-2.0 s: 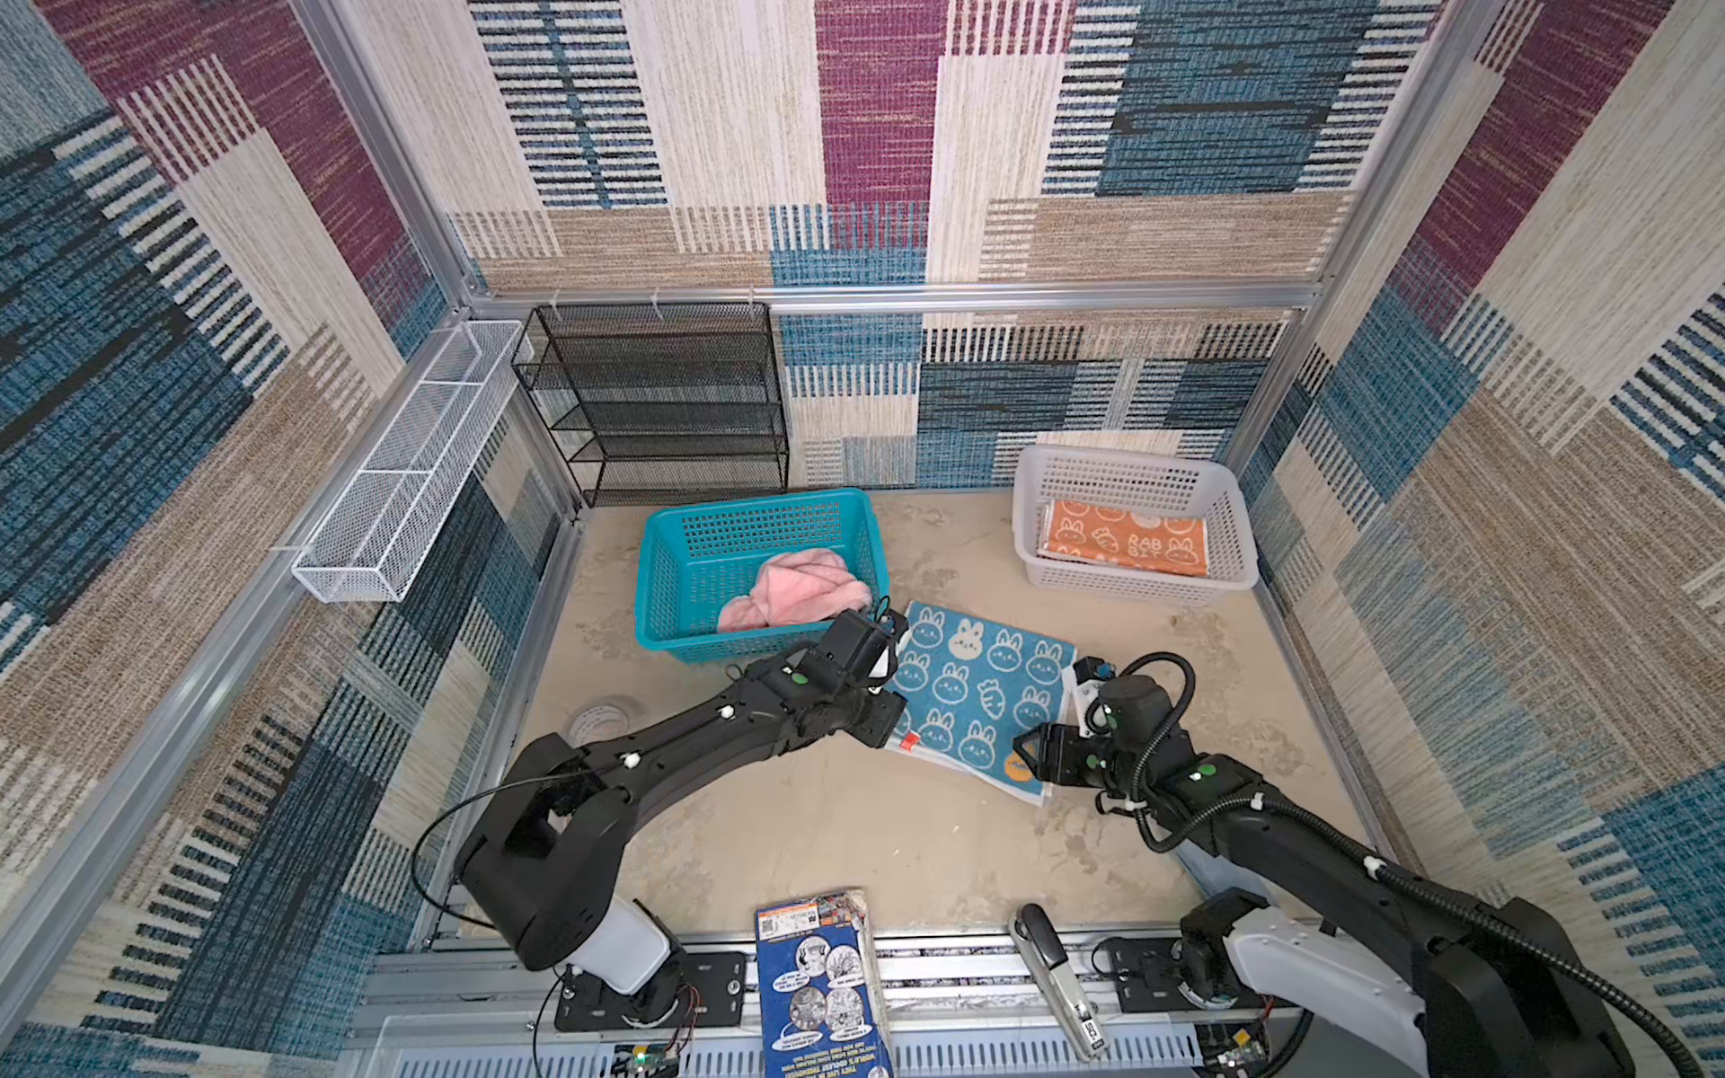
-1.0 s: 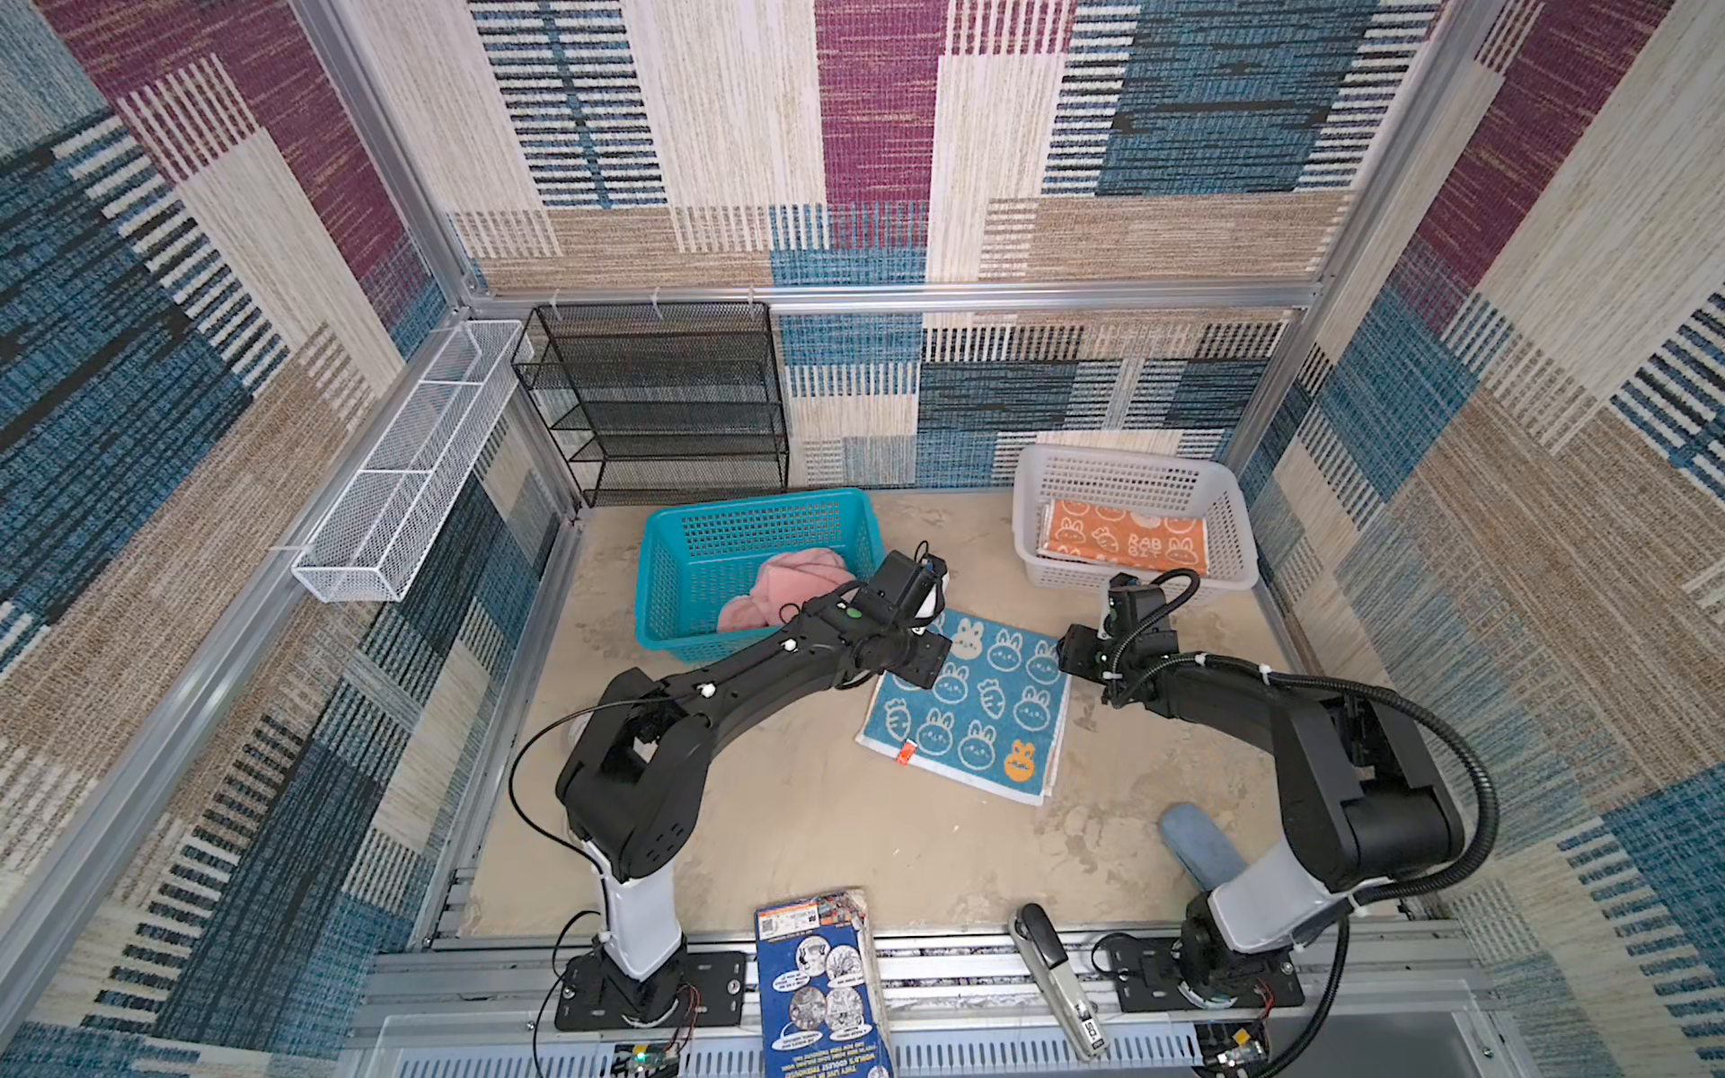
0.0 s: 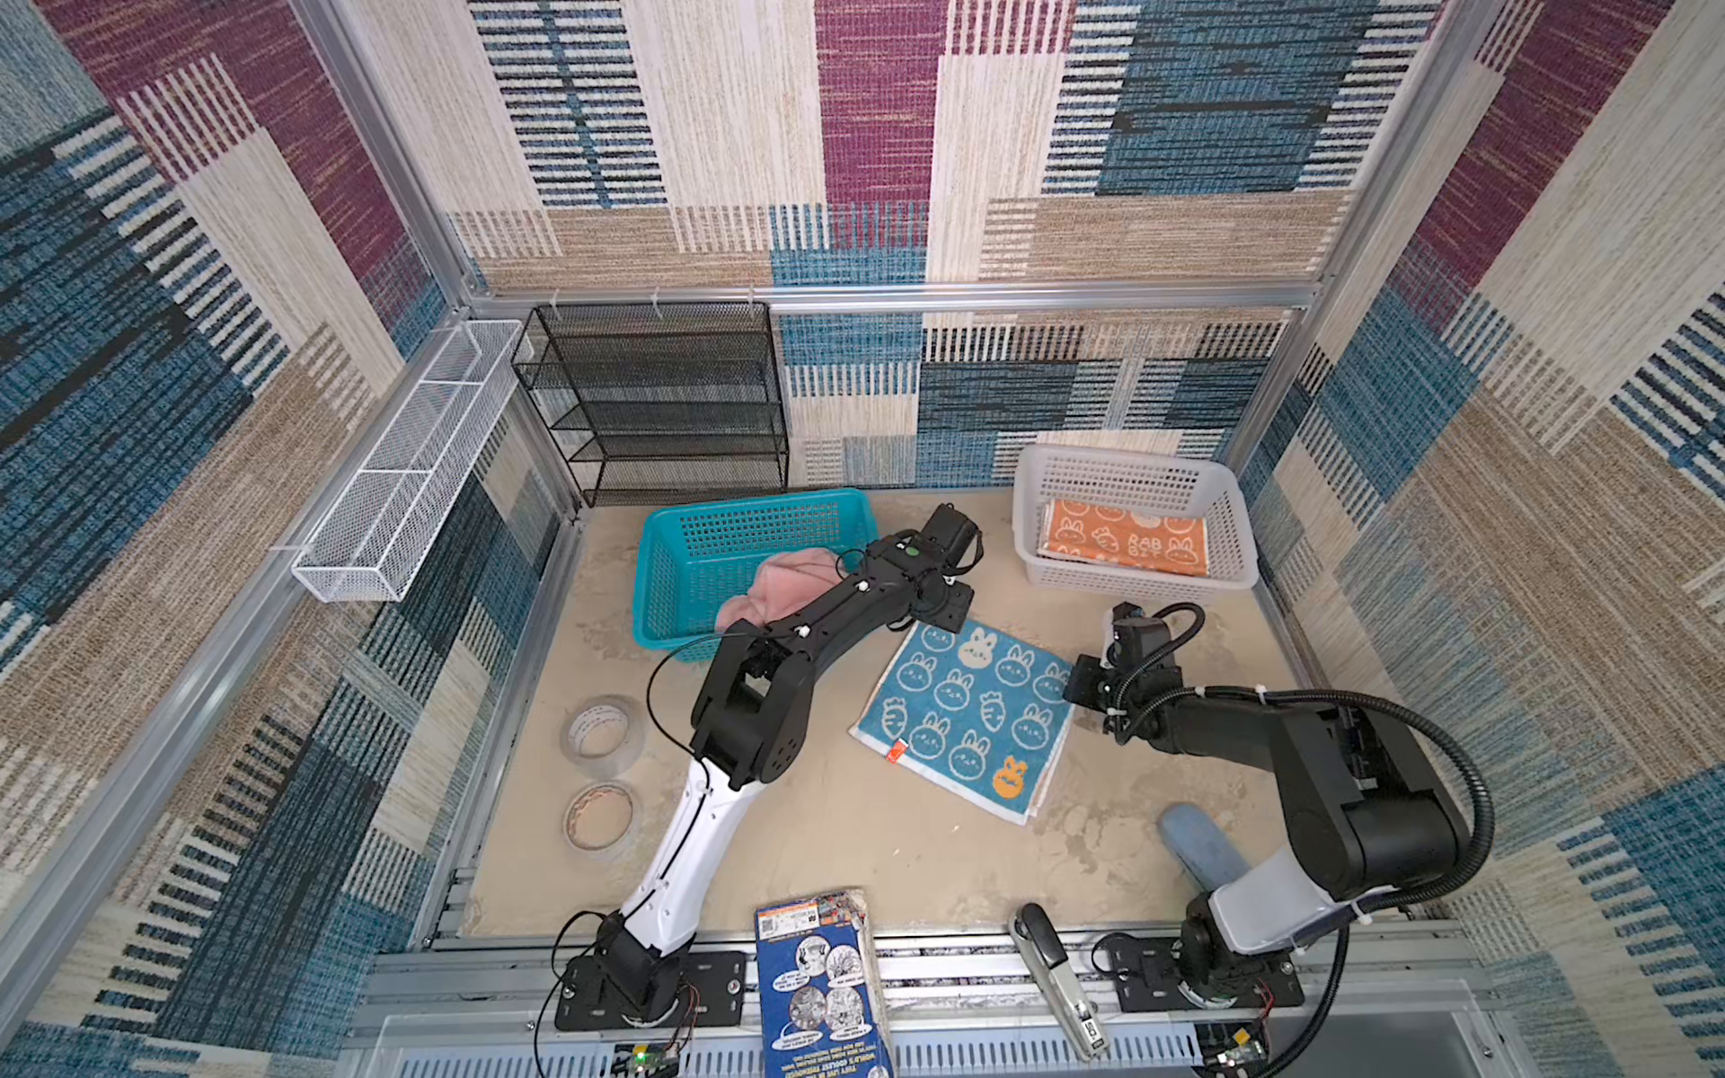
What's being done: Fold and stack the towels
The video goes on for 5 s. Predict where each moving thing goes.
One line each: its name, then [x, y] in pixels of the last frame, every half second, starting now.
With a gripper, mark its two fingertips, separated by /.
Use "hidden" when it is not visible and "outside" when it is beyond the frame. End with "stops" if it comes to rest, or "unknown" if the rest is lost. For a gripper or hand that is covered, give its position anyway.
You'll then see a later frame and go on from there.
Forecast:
robot's left gripper: [920, 601]/[958, 613] [926, 597]/[957, 606] [939, 614]/[952, 617] [949, 600]/[951, 600] [937, 571]/[939, 572] [924, 594]/[926, 595] [905, 626]/[907, 626] [889, 659]/[891, 659] [867, 675]/[885, 679] [861, 660]/[889, 666] [897, 690]/[921, 694]
robot's right gripper: [1075, 676]/[1076, 676] [1082, 691]/[1083, 692] [1082, 690]/[1082, 691] [1081, 676]/[1082, 676] [1094, 644]/[1095, 644] [1087, 669]/[1088, 670] [1065, 704]/[1066, 704] [1036, 760]/[1037, 760] [1021, 777]/[1040, 779] [1010, 759]/[1055, 769] [1022, 761]/[1060, 774]

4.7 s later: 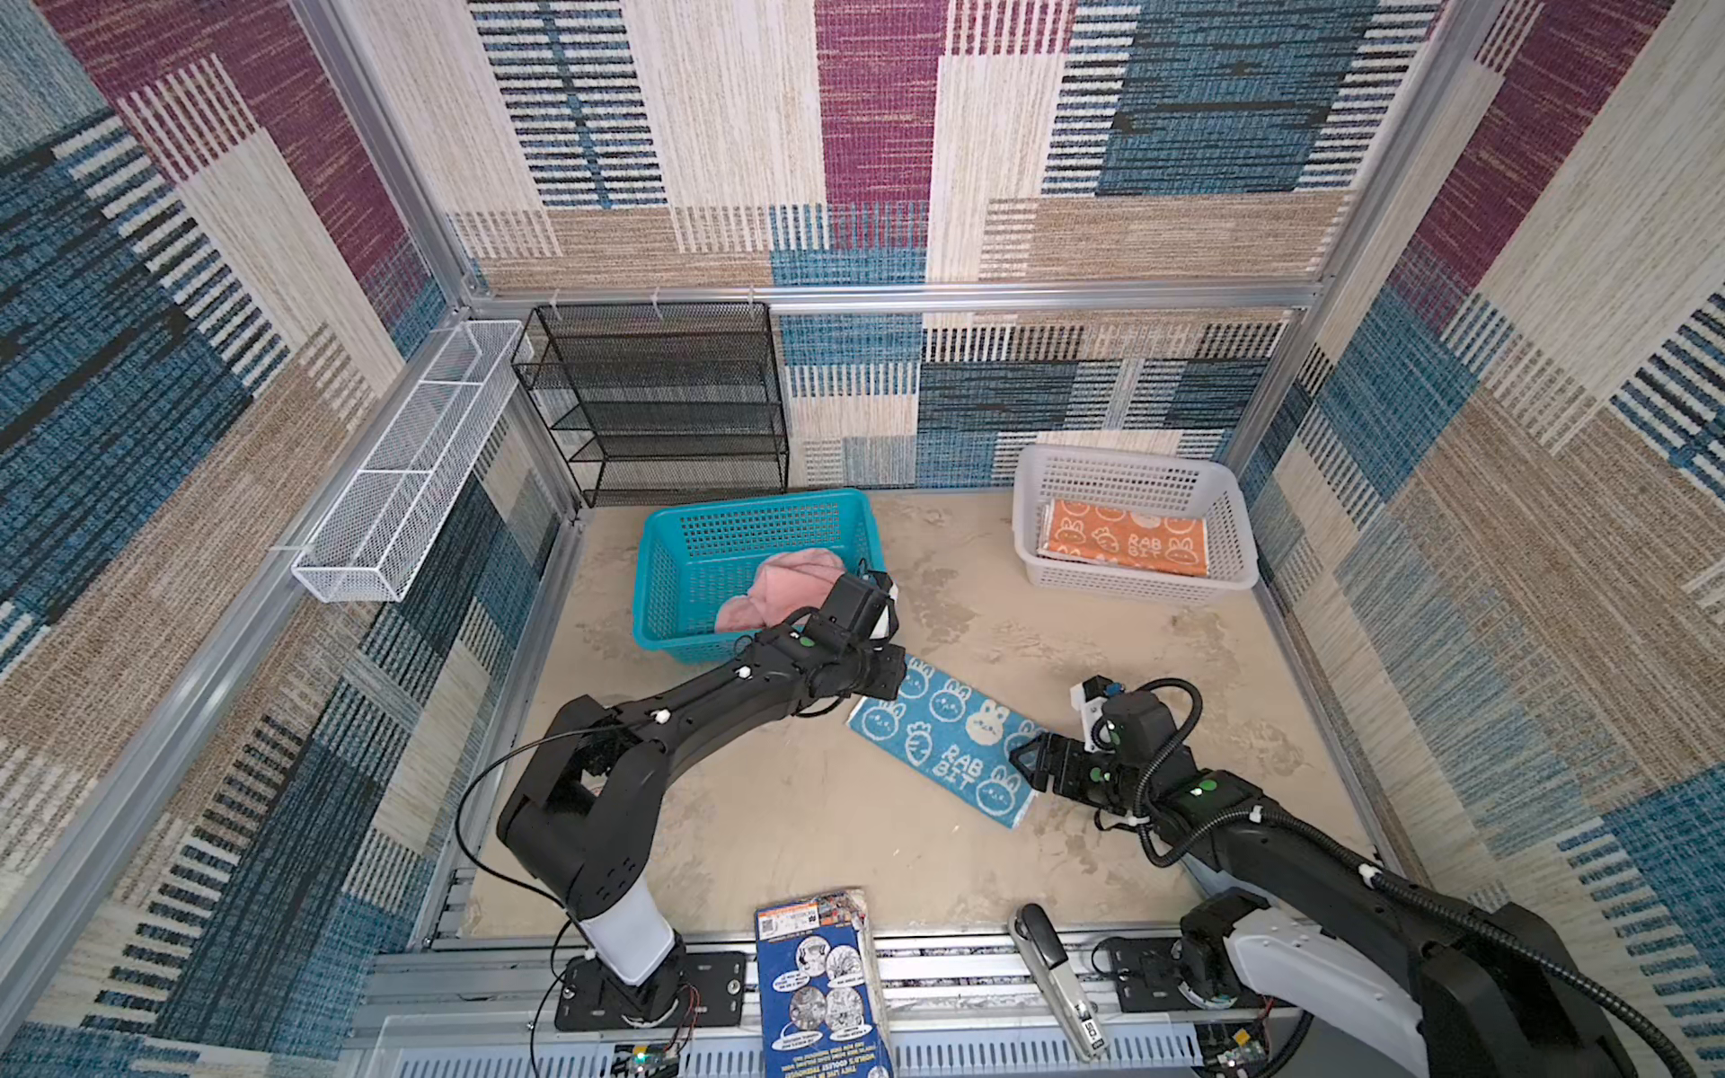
blue rabbit-print towel: [952, 738] [953, 737] [954, 736] [950, 695] [943, 626] [976, 564] [1035, 507] [1088, 524] [1116, 535] stops
robot's left gripper: [877, 667]/[904, 672] [900, 694]/[924, 698] [901, 702]/[923, 706] [896, 700]/[924, 704] [873, 672]/[904, 678] [851, 680]/[884, 686] [846, 683]/[879, 690] [844, 678]/[878, 685] [843, 679]/[878, 686] [827, 673]/[893, 687] [809, 656]/[877, 667]
robot's right gripper: [1011, 758]/[1055, 770] [1024, 764]/[1057, 777] [1016, 748]/[1038, 757] [1019, 703]/[1022, 704] [982, 598]/[985, 598] [1008, 497]/[1010, 497] [1091, 489]/[1094, 489] [1157, 514]/[1160, 514] [1146, 519]/[1211, 523] [1138, 514]/[1205, 523] [1063, 536]/[1127, 535]

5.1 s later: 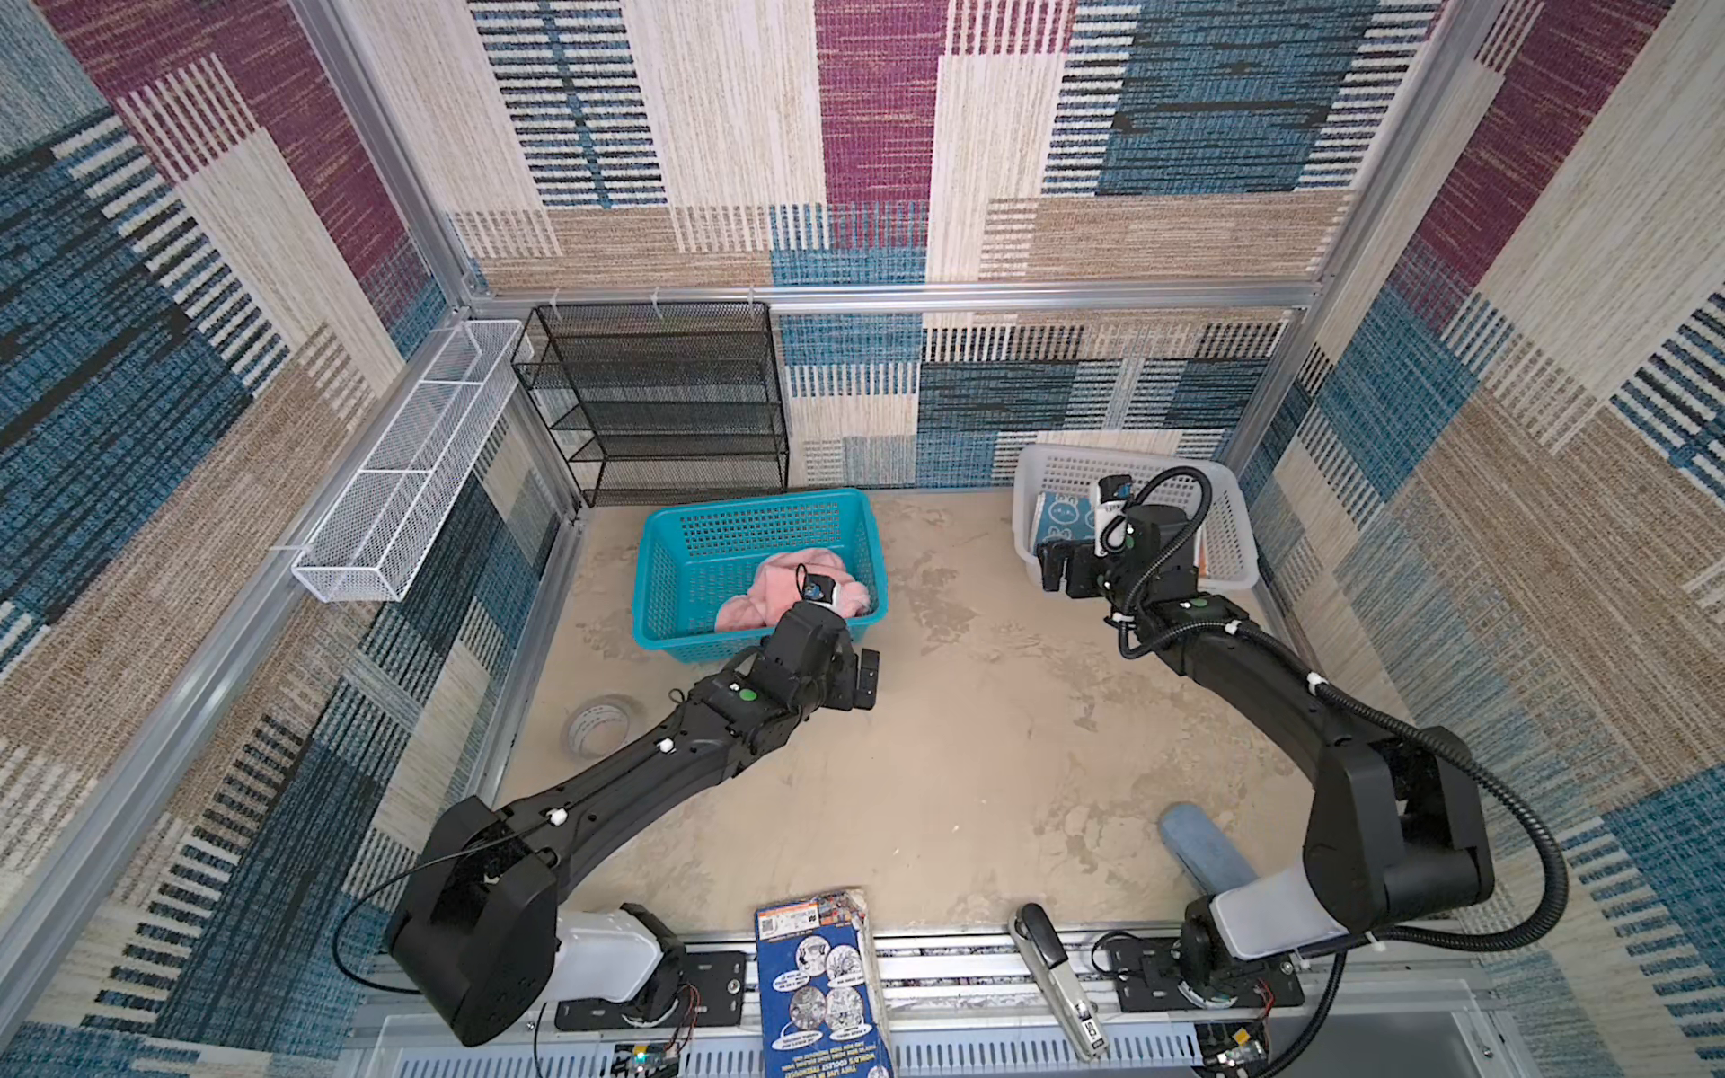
pink towel: [795, 590] [795, 590] [795, 590] [795, 590] [799, 588] [840, 572] [934, 631] [983, 708] [965, 741] stops
robot's left gripper: [801, 651]/[871, 660] [771, 614]/[841, 615] [792, 592]/[848, 591] [828, 602]/[850, 602] [826, 569]/[830, 569] [828, 513]/[831, 514] [921, 534]/[924, 536] [942, 624]/[945, 625] [880, 655]/[894, 658] [841, 635]/[897, 651] [870, 619]/[924, 638]
robot's right gripper: [1043, 547]/[1106, 543] [1010, 604]/[1070, 598] [1008, 629]/[1066, 622] [1006, 639]/[1064, 632] [996, 643]/[1052, 634] [990, 638]/[1045, 631] [1005, 622]/[1064, 621] [1048, 614]/[1116, 619] [1020, 638]/[1075, 634] [998, 671]/[1037, 664] [984, 711]/[1004, 707]

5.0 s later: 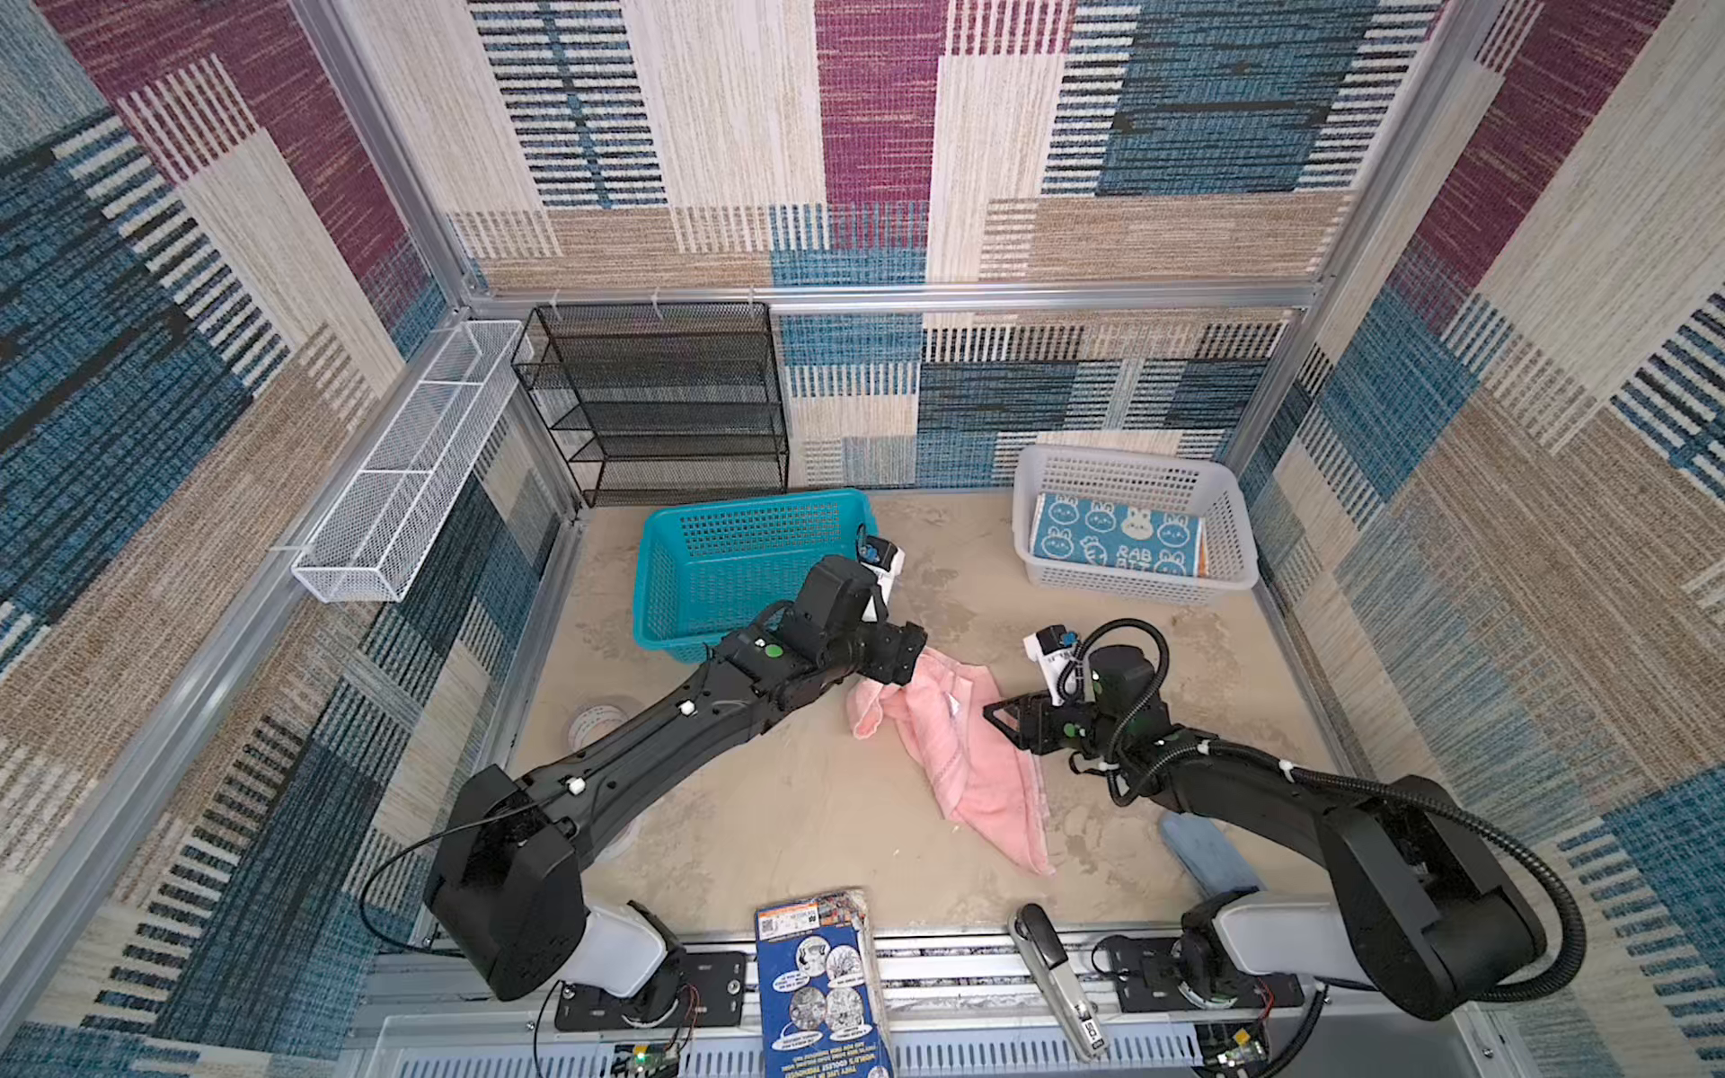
pink towel: [965, 744] [965, 744] [959, 738] [963, 690] [961, 642] [957, 643] [953, 649] [949, 652] [943, 654] stops
robot's left gripper: [870, 619]/[924, 638] [874, 623]/[927, 642] [870, 629]/[922, 648] [859, 628]/[913, 649] [830, 625]/[889, 647] [831, 624]/[887, 656] [844, 629]/[897, 662] [847, 625]/[900, 659] [858, 619]/[910, 655] [875, 600]/[924, 653] [910, 589]/[935, 658]
robot's right gripper: [984, 711]/[1004, 707] [965, 764]/[983, 759] [955, 760]/[959, 760] [980, 664]/[981, 664] [997, 588]/[999, 587] [975, 698]/[985, 690] [958, 693]/[994, 679] [963, 680]/[990, 674] [972, 661]/[974, 660] stops

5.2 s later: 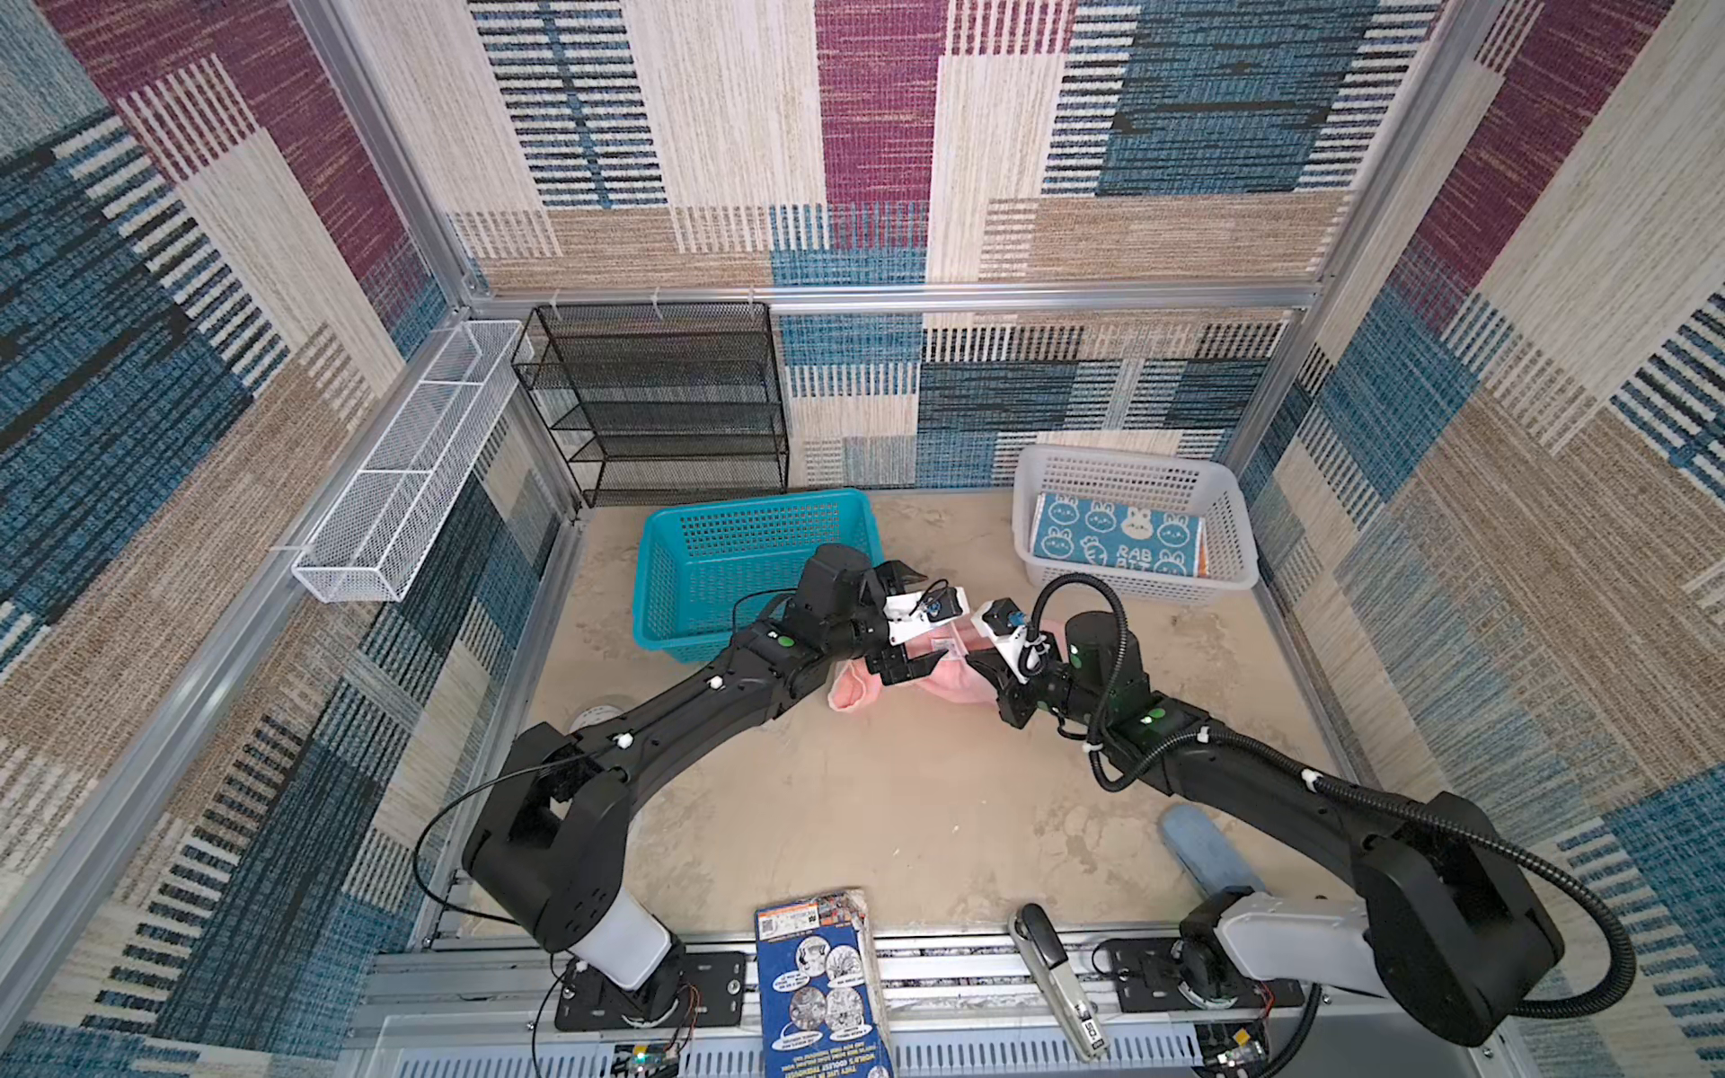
robot's left gripper: [925, 581]/[944, 649] [954, 609]/[959, 652] [951, 600]/[957, 648] [952, 603]/[956, 633] [955, 632]/[955, 634] [948, 637]/[948, 638] [943, 641]/[944, 642] [931, 621]/[936, 652] [939, 625]/[941, 643] [932, 630]/[933, 632] [891, 582]/[892, 584]
robot's right gripper: [967, 658]/[968, 657] [970, 659]/[971, 659] [974, 662]/[974, 661] [975, 663]/[976, 662] [975, 660]/[975, 659] [962, 668]/[986, 643] [957, 647]/[960, 642] [952, 645]/[953, 643] [950, 642]/[950, 641] [938, 646]/[953, 626] [963, 665]/[980, 650]

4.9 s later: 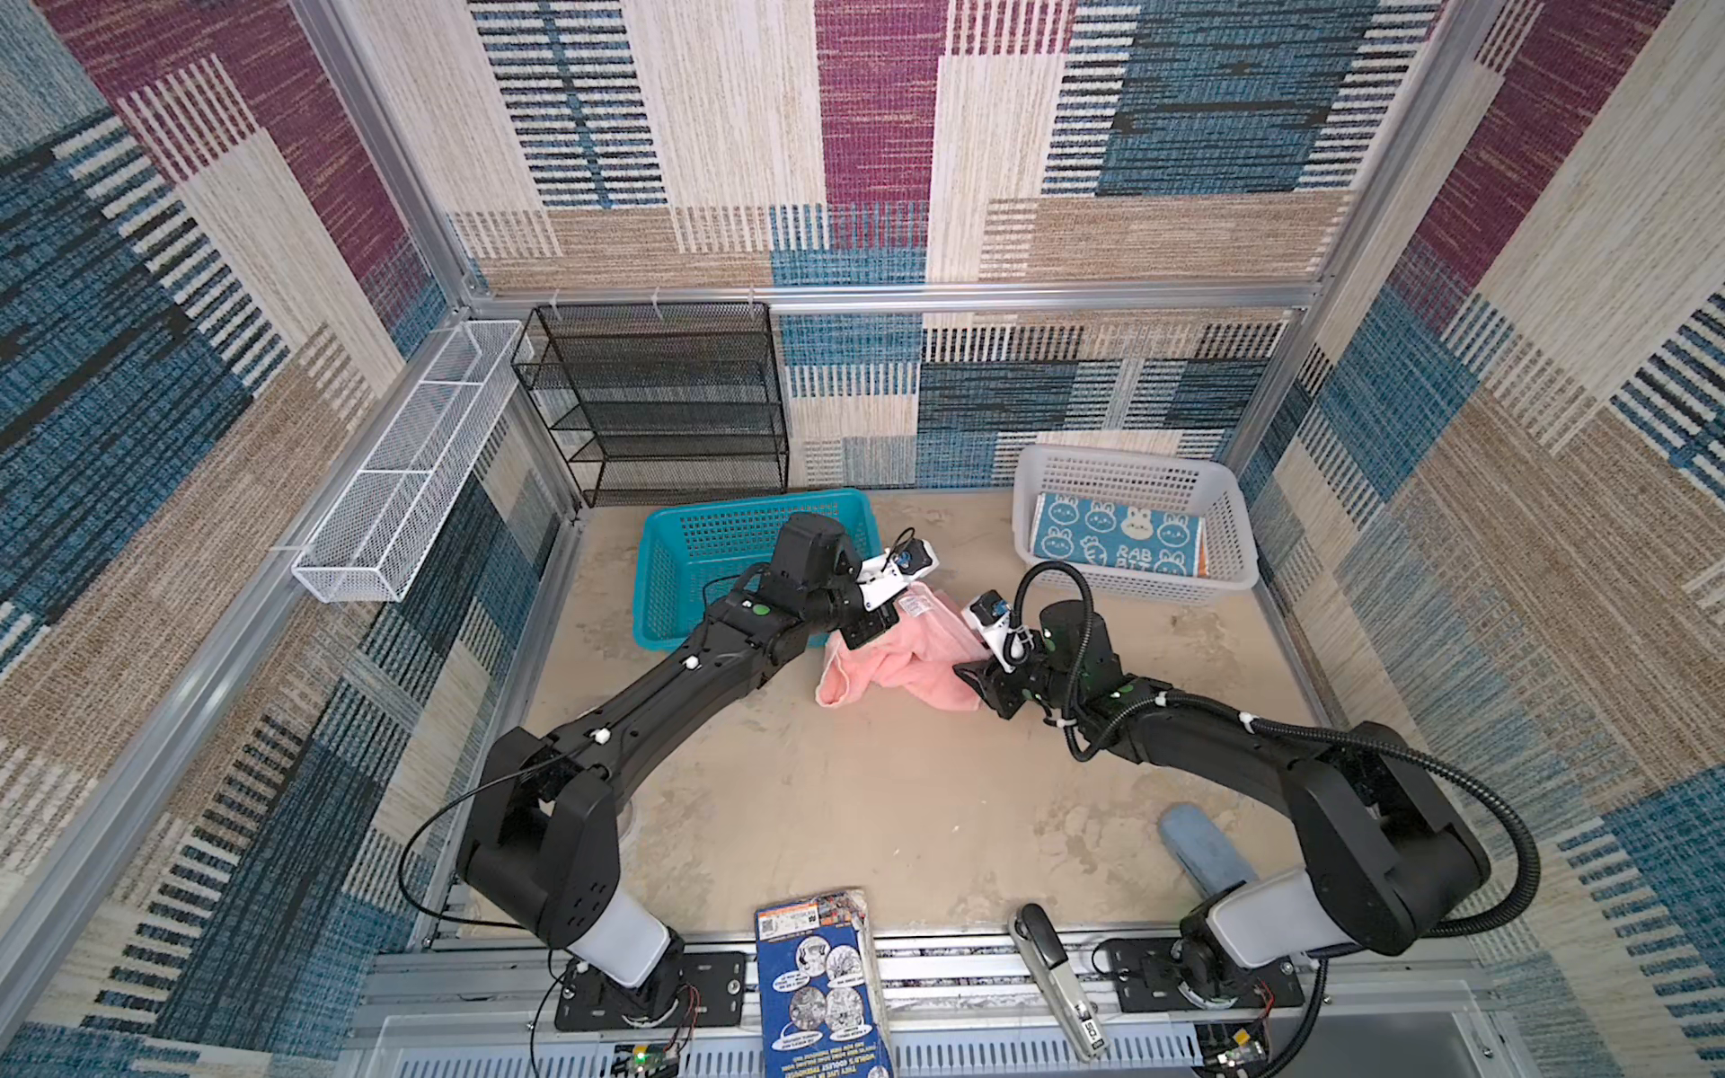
pink towel: [906, 652] [887, 644] [874, 641] [913, 606] [951, 538] [976, 491] [1008, 478] [996, 512] [984, 552] [973, 566] [970, 585]
robot's left gripper: [903, 588]/[904, 590] [849, 564]/[851, 565] [828, 560]/[830, 561] [825, 552]/[827, 554] [853, 467]/[855, 468] [849, 390]/[852, 392] [812, 352]/[815, 355] [771, 382]/[774, 386] [757, 401]/[761, 404] [719, 448]/[722, 452] [716, 439]/[719, 443]
robot's right gripper: [956, 667]/[973, 650] [977, 664]/[990, 653] [982, 661]/[989, 656] [1002, 584]/[1003, 583] [1093, 425]/[1094, 424] [1176, 323]/[1179, 322] [1265, 258]/[1268, 256] [1290, 279]/[1293, 277] [1274, 303]/[1277, 301] [1283, 358]/[1285, 355] [1267, 360]/[1269, 358]

